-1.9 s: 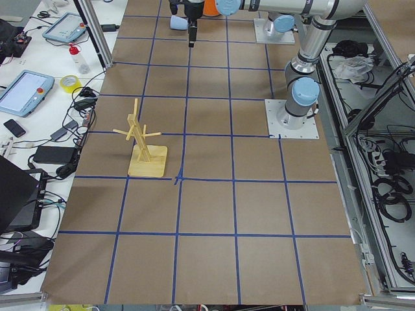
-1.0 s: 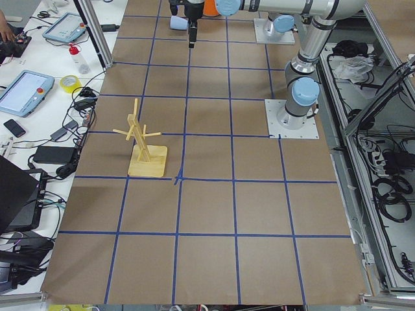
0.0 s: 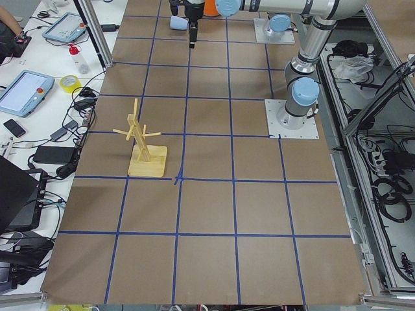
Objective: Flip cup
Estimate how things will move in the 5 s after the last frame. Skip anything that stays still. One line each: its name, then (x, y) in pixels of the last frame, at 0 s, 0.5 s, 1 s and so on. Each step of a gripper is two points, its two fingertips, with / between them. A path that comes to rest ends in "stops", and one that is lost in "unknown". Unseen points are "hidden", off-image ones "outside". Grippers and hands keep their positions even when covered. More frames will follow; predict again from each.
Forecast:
light blue cup: (179, 23) (179, 23) (179, 23) (179, 23) (179, 23) (179, 23) (179, 22) (180, 20) (180, 26) (181, 34) (184, 46)
robot's right gripper: outside outside (170, 13)/(174, 5) (171, 22)/(176, 14) (174, 26)/(178, 18) (176, 30)/(179, 22) (176, 31)/(178, 24) (176, 27)/(176, 25) (178, 31)/(177, 28) (183, 43)/(180, 40) (189, 53)/(184, 52)

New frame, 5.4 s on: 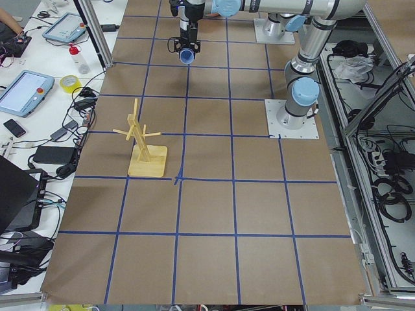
light blue cup: (187, 55) (188, 62) (188, 66) (188, 67) (188, 68) (188, 70) (188, 71) (186, 70) (184, 69) (180, 69) (173, 70)
robot's left gripper: (192, 49)/(191, 37) (192, 49)/(191, 37) (192, 49)/(191, 37) (192, 49)/(191, 36) (189, 53)/(189, 40) (185, 59)/(183, 43) (181, 70)/(179, 54) (187, 72)/(184, 55) (188, 73)/(185, 57) (189, 72)/(186, 59) (187, 64)/(187, 62)
robot's right gripper: (190, 61)/(186, 61) (191, 72)/(187, 71) (191, 72)/(186, 72) (192, 73)/(186, 72) (194, 72)/(184, 72) (195, 71)/(182, 70) (191, 57)/(177, 54) (188, 35)/(174, 30) (188, 11)/(176, 3) outside outside

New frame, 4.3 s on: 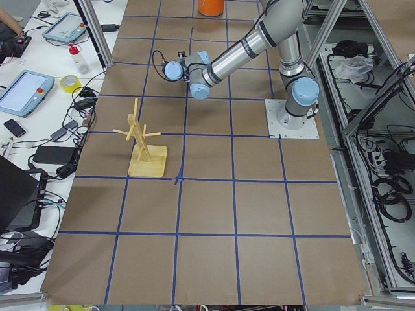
light blue cup: (184, 68) (176, 69) (169, 70) (162, 71) (159, 84) (157, 97) (156, 104) stops
robot's left gripper: (189, 73)/(185, 58) (189, 68)/(188, 62) (177, 57)/(177, 56) (163, 64)/(163, 63) (154, 84)/(155, 83) (157, 96)/(158, 95) (160, 98)/(161, 97) (159, 99)/(162, 95) (157, 89)/(163, 78) (172, 61)/(177, 49) (187, 51)/(191, 40)

